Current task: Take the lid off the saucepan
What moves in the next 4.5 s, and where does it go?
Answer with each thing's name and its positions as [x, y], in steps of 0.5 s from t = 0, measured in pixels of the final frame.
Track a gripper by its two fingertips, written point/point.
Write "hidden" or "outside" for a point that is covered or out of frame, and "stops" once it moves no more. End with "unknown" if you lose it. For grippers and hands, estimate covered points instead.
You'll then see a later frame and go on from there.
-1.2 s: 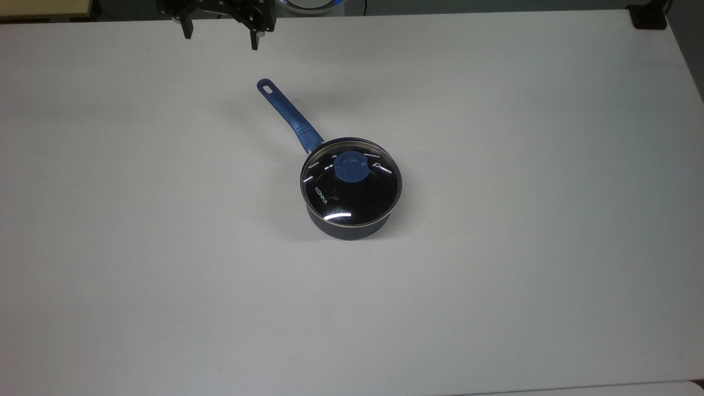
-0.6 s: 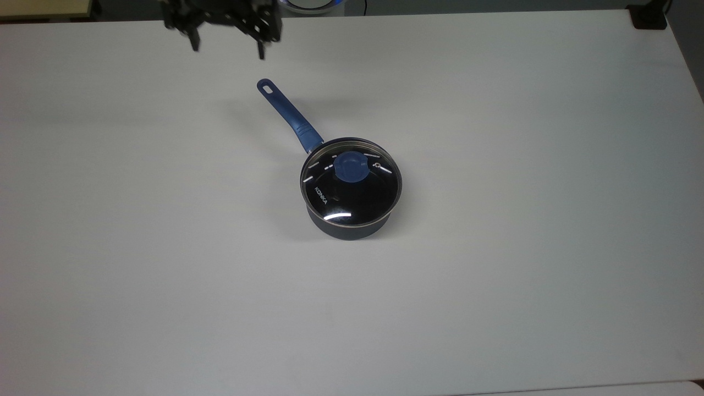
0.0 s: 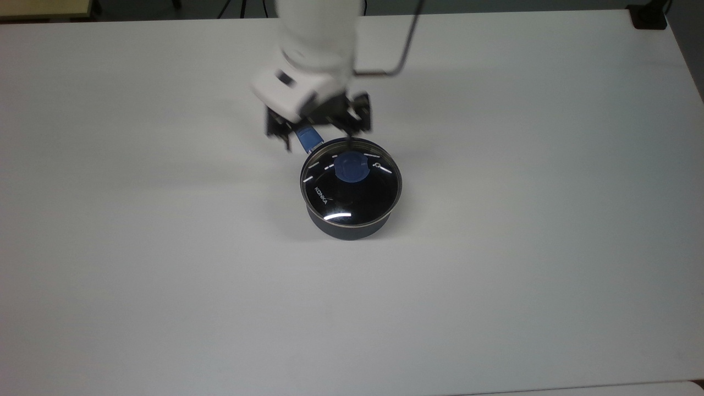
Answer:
glass lid with blue knob: [351, 181] [351, 181] [356, 180] [352, 175] [294, 162] [188, 156] [168, 162] [169, 173] stops
robot gripper: [289, 151]/[351, 146] [323, 173]/[378, 167] [336, 175]/[382, 169] [331, 171]/[371, 164] [267, 158]/[308, 152] [156, 152]/[196, 152] [139, 160]/[176, 161] [140, 170]/[180, 171] [130, 152]/[190, 157] [155, 84]/[222, 92]

